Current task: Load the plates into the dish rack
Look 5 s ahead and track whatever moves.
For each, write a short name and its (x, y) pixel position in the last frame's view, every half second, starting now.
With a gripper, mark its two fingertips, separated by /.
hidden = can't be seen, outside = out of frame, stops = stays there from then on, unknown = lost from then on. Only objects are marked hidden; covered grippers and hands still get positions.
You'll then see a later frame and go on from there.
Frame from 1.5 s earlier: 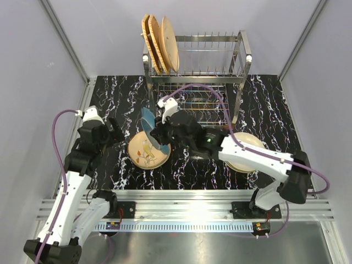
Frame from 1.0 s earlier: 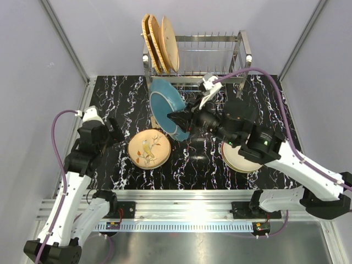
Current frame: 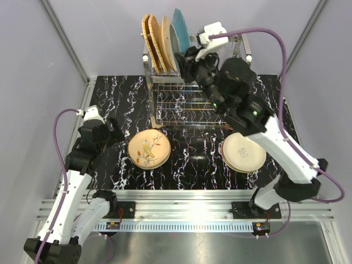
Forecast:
teal plate: (181, 42) (183, 40) (185, 38) (186, 36) (185, 35) (184, 33) (183, 32) (182, 40) (179, 41) stops
robot's right gripper: (177, 52)/(181, 50) (170, 42)/(174, 41) (182, 33)/(185, 32) (180, 33)/(184, 32) (180, 32)/(184, 32) (179, 32)/(183, 32) (178, 28)/(181, 27) (177, 36)/(180, 36) (174, 37)/(178, 37) (173, 40)/(177, 40) (171, 42)/(178, 42)

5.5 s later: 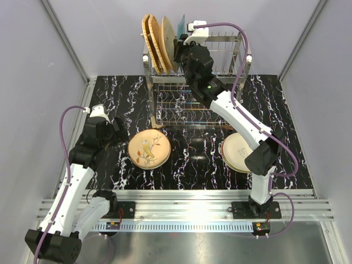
robot's left gripper: (107, 137)/(127, 131) (108, 137)/(127, 131) (108, 136)/(127, 131) (108, 136)/(127, 130) (108, 137)/(127, 131) (110, 140)/(129, 134) (122, 146)/(138, 139) (126, 155)/(139, 146) (129, 153)/(138, 147) (130, 154)/(138, 149) (131, 155)/(138, 150)
robot's right gripper: (177, 41)/(178, 41) (171, 45)/(179, 44) (168, 44)/(179, 44) (173, 35)/(184, 35) (181, 66)/(191, 61) (187, 118)/(194, 113) (188, 134)/(193, 131) (188, 135)/(191, 134) (190, 135)/(191, 134) stops

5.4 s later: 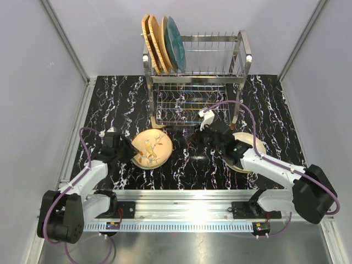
robot's left gripper: (133, 155)/(139, 151) (135, 155)/(137, 153) (134, 156)/(135, 155) (131, 153)/(132, 152) (130, 152)/(131, 151) (130, 152)/(130, 152) (130, 150)/(130, 149) (130, 149)/(131, 149) (132, 147)/(132, 147) (130, 147)/(135, 143) (123, 139)/(136, 130)
robot's right gripper: (188, 138)/(189, 137) (187, 139)/(189, 138) (185, 142)/(188, 140) (164, 160)/(170, 151) (147, 168)/(152, 156) (142, 173)/(147, 161) (141, 164)/(145, 157) (142, 162)/(148, 152) (143, 158)/(146, 155) stops

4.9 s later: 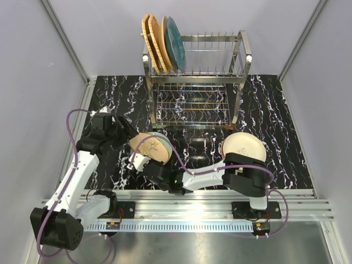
beige plate with bird design: (149, 149) (146, 146) (152, 142) (167, 121) (179, 91) (188, 64) (192, 44) (187, 36) (186, 34) (188, 37) (188, 37)
robot's left gripper: (125, 141)/(137, 132) (103, 130)/(122, 120) (97, 137)/(116, 128) (97, 136)/(116, 127) (97, 136)/(116, 128) (97, 136)/(116, 127) (98, 136)/(117, 128) (99, 137)/(118, 128) stops
robot's right gripper: (145, 160)/(146, 158) (145, 157)/(147, 156) (153, 151)/(155, 149) (172, 127)/(173, 126) (182, 88)/(184, 86) (184, 54)/(186, 54) (183, 35)/(185, 35) (177, 22)/(179, 21) (181, 20)/(183, 20) (184, 23)/(186, 23) (183, 25)/(185, 25)

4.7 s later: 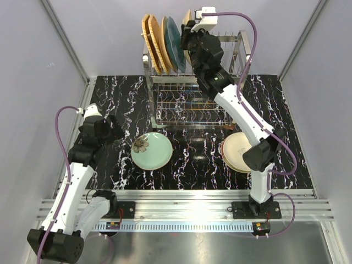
beige plate with bird design: (188, 37) (188, 37) (188, 37) (188, 38) (187, 41) (187, 44) (187, 45) (186, 45) stops
robot's left gripper: (101, 137)/(120, 129) (102, 136)/(121, 129) (102, 136)/(121, 129) (103, 136)/(122, 129) (103, 136)/(122, 129) (104, 136)/(123, 129) (105, 136)/(123, 128) (105, 136)/(124, 128) (106, 135)/(124, 128) (106, 135)/(124, 128) (108, 137)/(127, 130)
robot's right gripper: (183, 25)/(185, 25) (183, 25)/(185, 25) (183, 25)/(185, 25) (183, 25)/(184, 25) (180, 25)/(182, 25) (183, 33)/(184, 33) (184, 33)/(186, 33) (185, 32)/(188, 32) (187, 21)/(194, 22) (183, 23)/(193, 24) (201, 44)/(212, 42)

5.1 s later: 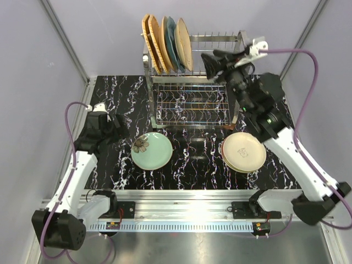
robot's left gripper: (110, 137)/(128, 131) (121, 144)/(137, 136) (125, 158)/(138, 146) (131, 158)/(141, 149) (136, 154)/(141, 149) (139, 154)/(140, 153) (137, 153)/(138, 152) (135, 152)/(135, 152) (134, 154)/(134, 153) stops
robot's right gripper: (203, 53)/(214, 50) (202, 111)/(211, 106) (203, 125)/(210, 121) (202, 129)/(209, 125) (198, 131)/(204, 127) (186, 144)/(191, 139) (167, 170)/(175, 159) (148, 175)/(154, 161) (147, 168)/(151, 158) (146, 164)/(149, 158) (147, 165)/(149, 161)

